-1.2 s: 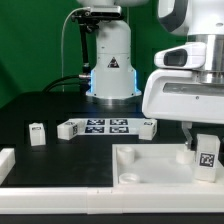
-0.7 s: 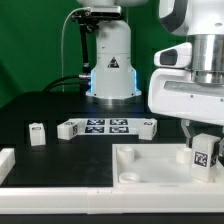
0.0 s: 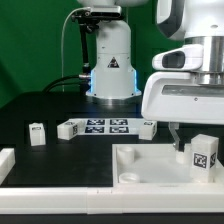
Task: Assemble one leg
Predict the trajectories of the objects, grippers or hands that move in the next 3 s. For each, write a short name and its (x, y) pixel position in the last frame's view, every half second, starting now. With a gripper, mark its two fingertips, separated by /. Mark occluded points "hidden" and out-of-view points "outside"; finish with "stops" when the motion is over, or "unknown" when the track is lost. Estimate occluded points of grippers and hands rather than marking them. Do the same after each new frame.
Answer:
white table leg with tags: (204, 159) (204, 159) (204, 159) (206, 159) (207, 159) (200, 158) (198, 158)
gripper: (185, 150)/outside (190, 152)/(219, 148) (192, 153)/(210, 147) (197, 152)/(207, 149) (197, 151)/(217, 152) (188, 149)/(207, 153) (178, 147)/(219, 155)

